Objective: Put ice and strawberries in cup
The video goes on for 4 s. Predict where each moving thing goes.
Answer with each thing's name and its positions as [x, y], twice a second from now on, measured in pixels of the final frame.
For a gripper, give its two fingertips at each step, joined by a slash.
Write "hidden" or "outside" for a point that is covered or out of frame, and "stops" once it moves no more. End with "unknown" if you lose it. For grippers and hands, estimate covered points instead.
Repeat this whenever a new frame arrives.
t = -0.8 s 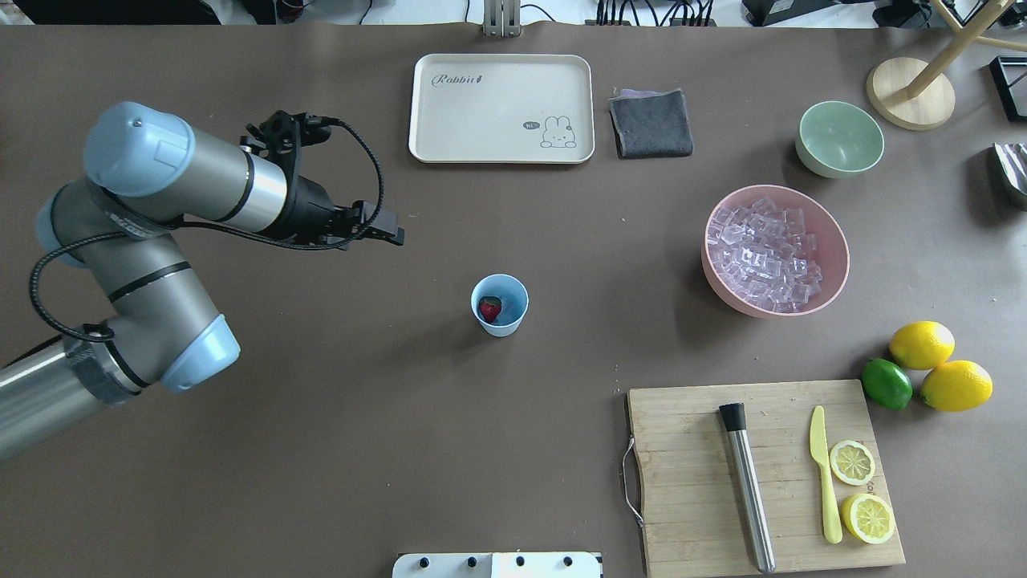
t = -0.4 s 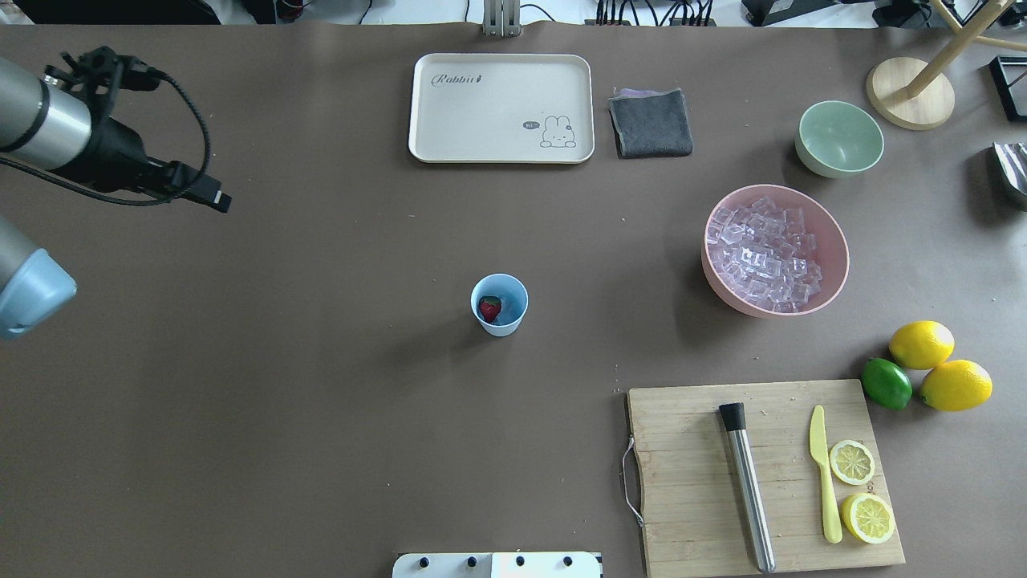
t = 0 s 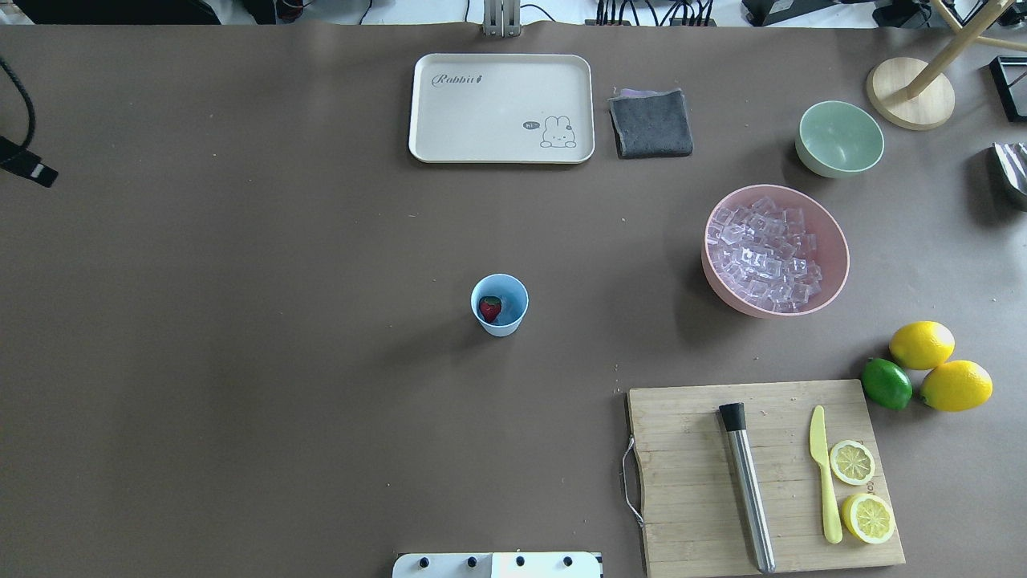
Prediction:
robot's left gripper: [4, 165]/[58, 190] outside outside outside outside outside stops

